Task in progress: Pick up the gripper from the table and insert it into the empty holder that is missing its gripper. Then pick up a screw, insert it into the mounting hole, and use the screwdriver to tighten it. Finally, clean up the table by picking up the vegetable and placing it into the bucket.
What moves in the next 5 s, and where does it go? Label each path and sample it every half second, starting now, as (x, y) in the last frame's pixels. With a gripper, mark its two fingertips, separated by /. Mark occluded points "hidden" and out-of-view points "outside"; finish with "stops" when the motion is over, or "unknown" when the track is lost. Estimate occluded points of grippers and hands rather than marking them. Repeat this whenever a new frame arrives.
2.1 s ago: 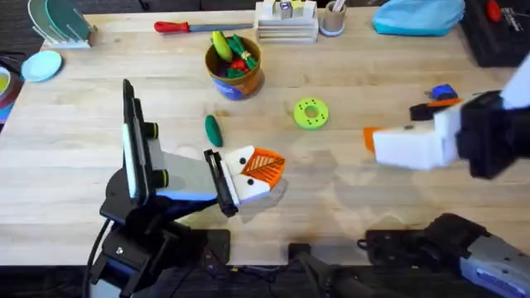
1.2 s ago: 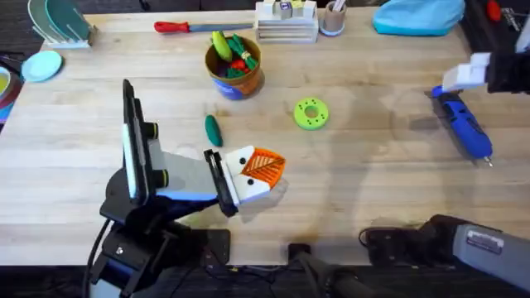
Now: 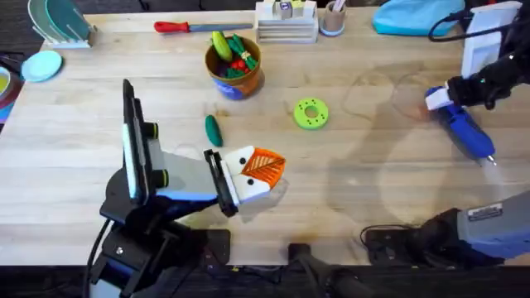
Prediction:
blue electric screwdriver: (461, 124) (452, 127) (463, 117) (474, 108) (471, 116) (463, 129) (461, 130) (459, 130) (459, 114) (461, 85) (463, 57)
right gripper: (426, 112)/(465, 106) (434, 107)/(455, 108) (450, 94)/(472, 96) (466, 81)/(488, 84) (459, 92)/(482, 94) (437, 111)/(475, 108) (421, 120)/(474, 109) (415, 127)/(465, 111) (424, 104)/(468, 93) (442, 64)/(476, 61) (459, 24)/(484, 29)

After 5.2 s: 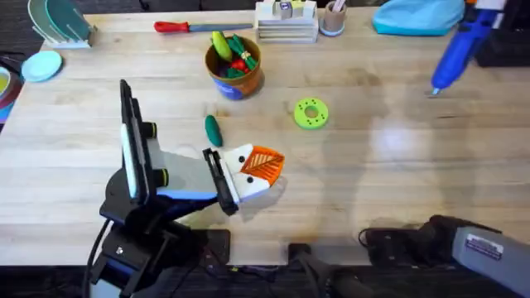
blue electric screwdriver: (464, 46) (391, 38) (323, 35) (276, 52) (256, 59) (252, 63) (247, 66) (252, 65) (291, 44) (330, 24) hidden
right gripper: (466, 8)/(488, 17) (392, 4)/(409, 7) (321, 6)/(334, 3) (260, 35)/(275, 19) (234, 46)/(249, 25) (229, 49)/(244, 28) (225, 54)/(239, 32) (231, 53)/(245, 32) (271, 34)/(284, 16) (311, 14)/(324, 0) (375, 87)/(381, 68)

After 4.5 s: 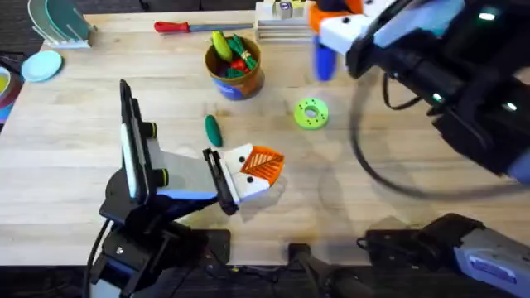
blue electric screwdriver: (330, 24) hidden (384, 78) hidden hidden (378, 71) stops
dark green toy cucumber: (214, 131) (214, 131) (214, 131) (214, 131) (214, 131) (214, 131) (210, 126) (206, 119) (205, 109) (213, 81) (219, 65)
left gripper: (283, 154)/(284, 156) (283, 154)/(284, 156) (283, 154)/(284, 156) (270, 132)/(295, 176) (231, 120)/(271, 144) (192, 108)/(248, 111) (188, 109)/(233, 107) (193, 113)/(220, 111) (197, 110)/(213, 106) (199, 83)/(228, 69) (200, 66)/(238, 47)
right gripper: (311, 14)/(324, 0) (375, 87)/(381, 68) (378, 89)/(378, 69) (364, 100)/(401, 61) (348, 87)/(392, 71) (332, 73)/(383, 82) (329, 72)/(381, 85) (329, 74)/(381, 86) (329, 76)/(381, 87) stops

